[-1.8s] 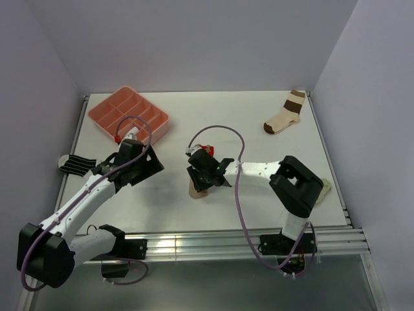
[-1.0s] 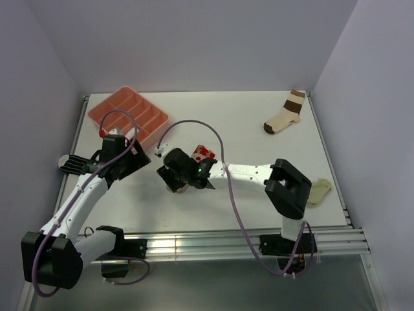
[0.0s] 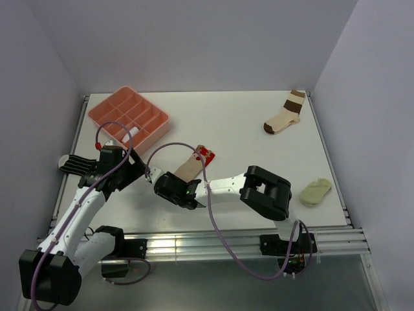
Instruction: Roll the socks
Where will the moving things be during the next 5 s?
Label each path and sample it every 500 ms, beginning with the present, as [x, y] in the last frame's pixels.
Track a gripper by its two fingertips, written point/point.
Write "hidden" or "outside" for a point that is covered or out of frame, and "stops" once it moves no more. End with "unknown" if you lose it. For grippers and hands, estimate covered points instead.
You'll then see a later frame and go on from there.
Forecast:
beige and red sock: [190, 168] [191, 168] [191, 168] [191, 169] [192, 169] [194, 169] [198, 167] [200, 164] [202, 163] [203, 163] [202, 167]
robot's left gripper: [132, 180]/[148, 168] [133, 181]/[149, 169] [137, 185]/[151, 173] [151, 190]/[164, 180] [162, 190]/[173, 182] [171, 183]/[179, 179] [179, 179]/[179, 178] [181, 177]/[181, 176] [181, 177]/[181, 177] [181, 177]/[181, 177] [167, 185]/[181, 178]
robot's right gripper: [173, 193]/[178, 185] [175, 188]/[175, 188] [176, 186]/[176, 186] [180, 184]/[180, 184] [184, 184]/[184, 184] [184, 184]/[184, 184] [185, 182]/[187, 183] [187, 178]/[192, 175] [187, 183]/[191, 179] [188, 182]/[188, 182] [193, 183]/[193, 183]

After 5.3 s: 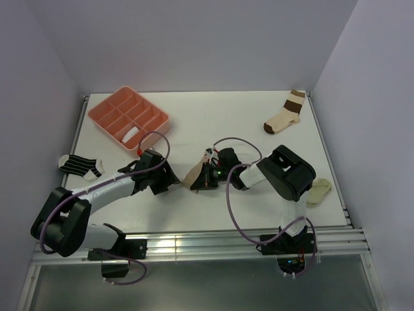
beige and red sock: [201, 170] [203, 171] [206, 173] [209, 174] [211, 174] [211, 174] [212, 175] [212, 177] [212, 182] [215, 181] [218, 180]
robot's left gripper: [168, 188]/[179, 181] [180, 187]/[185, 184] [189, 182]/[189, 182] [187, 182]/[187, 182] [187, 182]/[187, 182] [187, 183]/[187, 183] [185, 182]/[185, 182] [176, 185]/[188, 177] [181, 193]/[192, 185] [190, 193]/[196, 189] [195, 191]/[198, 189]
robot's right gripper: [191, 187]/[191, 187] [192, 188]/[192, 188] [192, 188]/[193, 188] [193, 182]/[199, 180] [186, 186]/[191, 182] [189, 191]/[193, 188] [190, 188]/[190, 188] [195, 193]/[195, 193] [200, 196]/[200, 196] [201, 195]/[201, 195] [201, 191]/[205, 192]

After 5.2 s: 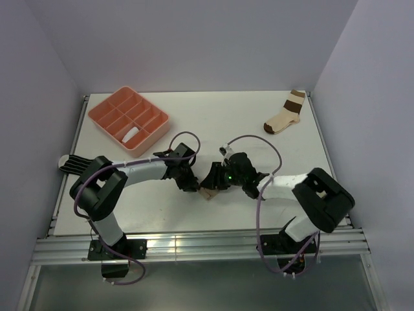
beige and red sock: [219, 180] [221, 179] [222, 178] [219, 175] [214, 173] [210, 175] [207, 177] [205, 179] [208, 179] [210, 179] [212, 179]
robot's left gripper: [196, 190]/[199, 188] [196, 189]/[199, 188] [196, 189]/[199, 188] [196, 187]/[199, 186] [187, 187]/[189, 185] [172, 182]/[183, 176] [173, 188]/[183, 181] [179, 193]/[186, 188] [185, 188]/[191, 185] stops
robot's right gripper: [201, 184]/[206, 184] [200, 190]/[203, 188] [201, 195]/[204, 192] [203, 191]/[206, 189] [198, 187]/[198, 187] [191, 191]/[191, 191] [192, 193]/[192, 193] [194, 193]/[194, 193] [195, 190]/[196, 191] [192, 188]/[197, 185] [199, 194]/[201, 192]

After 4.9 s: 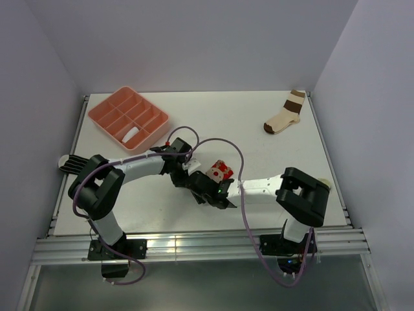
beige and red sock: [212, 178] [212, 180] [209, 181] [208, 181] [207, 180] [205, 178] [205, 178] [205, 178] [206, 179] [204, 179] [202, 180]
robot's left gripper: [187, 186]/[193, 184] [181, 188]/[192, 183] [180, 189]/[190, 182] [188, 189]/[194, 184] [189, 189]/[192, 186] [188, 181]/[188, 181] [186, 182]/[186, 182] [186, 183]/[186, 183] [186, 183]/[186, 183] [179, 186]/[190, 179] [175, 187]/[187, 176]
robot's right gripper: [196, 193]/[201, 190] [198, 194]/[198, 194] [197, 194]/[197, 194] [196, 195]/[196, 195] [196, 195]/[196, 195] [194, 190]/[197, 189] [188, 185]/[194, 181] [187, 192]/[193, 187] [191, 190]/[191, 190] [195, 192]/[195, 192] [196, 192]/[196, 192]

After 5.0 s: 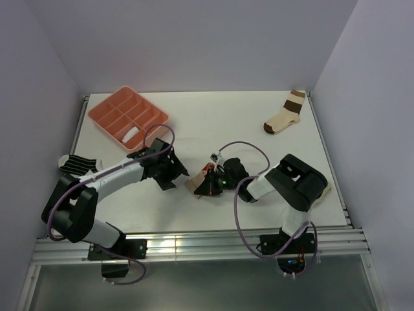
beige and red sock: [202, 180] [202, 181] [203, 181] [204, 181] [204, 181] [203, 180] [205, 182] [205, 183] [204, 185] [205, 187] [210, 187]
robot's left gripper: [176, 185]/[188, 175] [180, 190]/[191, 180] [184, 190]/[192, 183] [187, 187]/[192, 184] [191, 182]/[191, 182] [189, 179]/[189, 179] [188, 182]/[188, 182] [187, 183]/[187, 183] [181, 190]/[188, 186] [174, 187]/[188, 176] [186, 191]/[199, 182]
robot's right gripper: [195, 192]/[195, 192] [197, 193]/[197, 193] [198, 193]/[198, 193] [198, 193]/[198, 193] [199, 190]/[201, 190] [196, 186]/[204, 183] [186, 191]/[193, 186] [191, 189]/[191, 189] [196, 194]/[196, 194] [201, 195]/[201, 195] [205, 195]/[205, 195]

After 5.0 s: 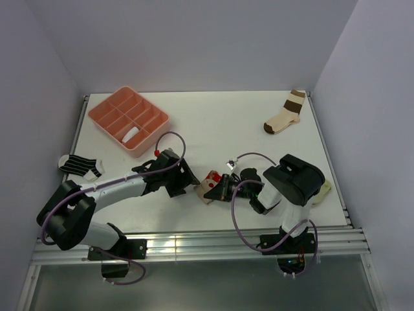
beige and red sock: [210, 187] [210, 187] [211, 187] [212, 186] [211, 185] [209, 185] [208, 185] [207, 185] [203, 187] [197, 190] [198, 190]
robot's left gripper: [185, 191]/[199, 182] [190, 191]/[201, 185] [194, 190]/[200, 188] [199, 188]/[201, 188] [197, 183]/[198, 182] [193, 185]/[195, 185] [193, 186]/[194, 186] [189, 186]/[195, 185] [173, 177]/[189, 168] [173, 190]/[184, 182] [180, 197]/[189, 191]
robot's right gripper: [205, 195]/[205, 195] [206, 195]/[206, 195] [206, 195]/[206, 195] [207, 195]/[207, 195] [208, 187]/[215, 185] [198, 192]/[205, 187] [192, 197]/[199, 192] [198, 192]/[198, 192] [194, 196]/[194, 196] stops

